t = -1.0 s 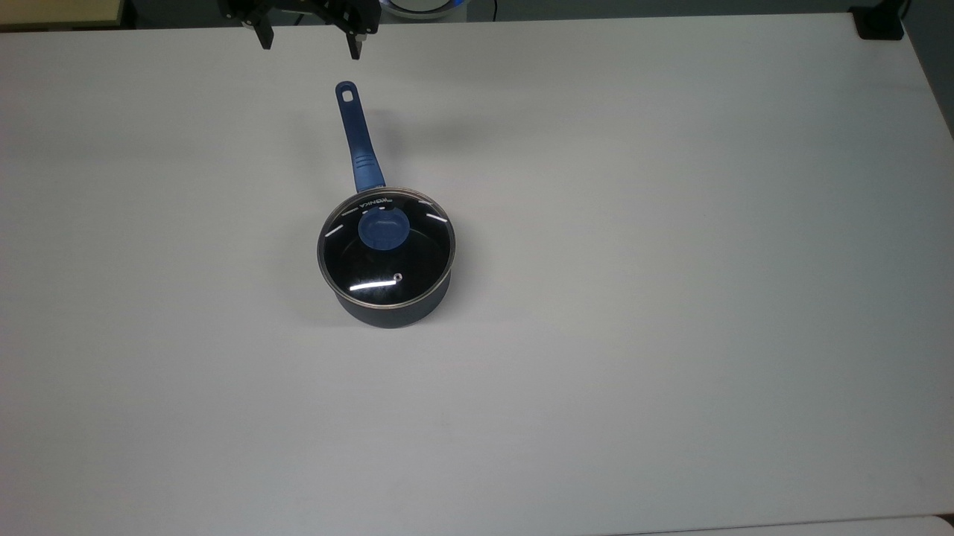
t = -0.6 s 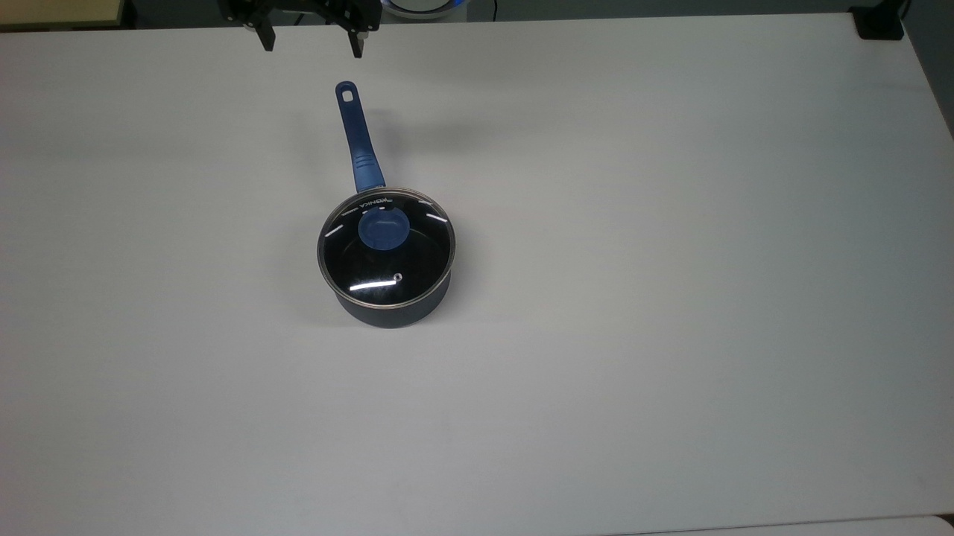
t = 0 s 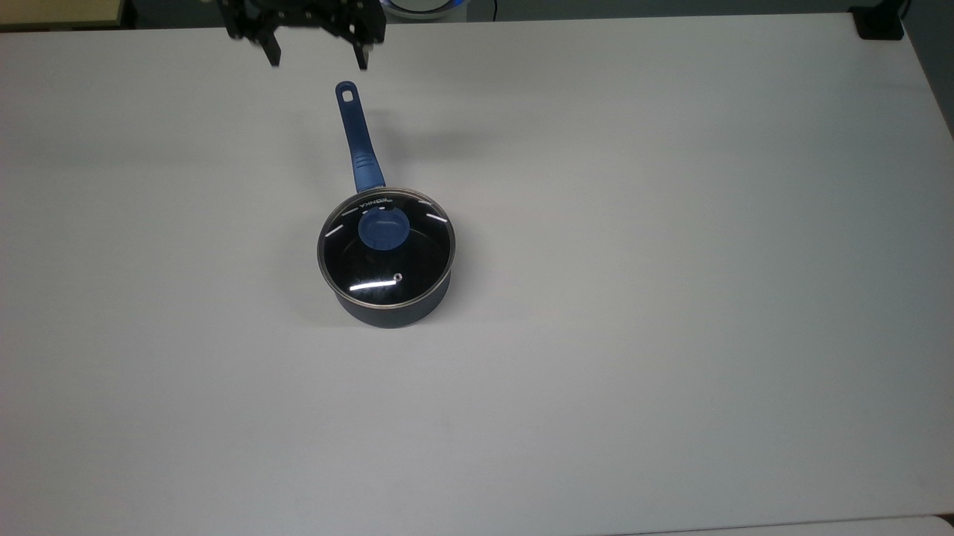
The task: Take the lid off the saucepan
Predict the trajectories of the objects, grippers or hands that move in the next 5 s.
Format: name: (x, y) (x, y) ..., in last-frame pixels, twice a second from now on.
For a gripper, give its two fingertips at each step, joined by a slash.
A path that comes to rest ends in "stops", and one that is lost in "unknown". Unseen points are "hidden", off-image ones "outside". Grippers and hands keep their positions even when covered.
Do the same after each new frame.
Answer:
glass lid with blue knob: (386, 247) (386, 247) (386, 247) (387, 248) (390, 250) (388, 250) (369, 245) (302, 231) (195, 209) (176, 231) (176, 243)
black robot gripper: (276, 65)/(364, 69) (316, 159)/(399, 164) (349, 214)/(428, 221) (355, 229)/(425, 238) (360, 232)/(417, 240) (360, 231)/(412, 239) (340, 226)/(394, 233) (268, 211)/(324, 219) (157, 192)/(211, 204) (139, 213)/(191, 225) (141, 226)/(192, 235)

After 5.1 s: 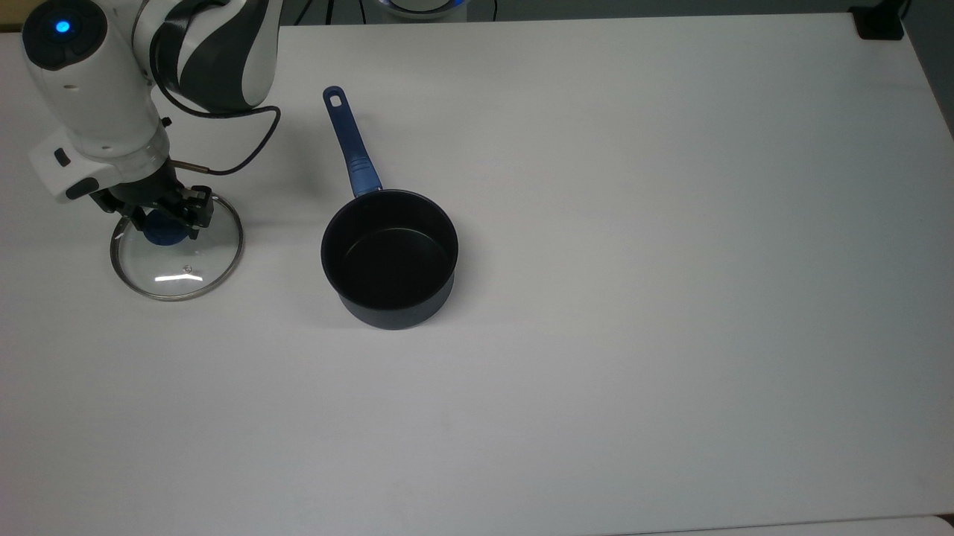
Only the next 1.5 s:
black robot gripper: (142, 228)/(192, 237) (129, 213)/(199, 227) (207, 128)/(292, 137) (290, 70)/(380, 75)

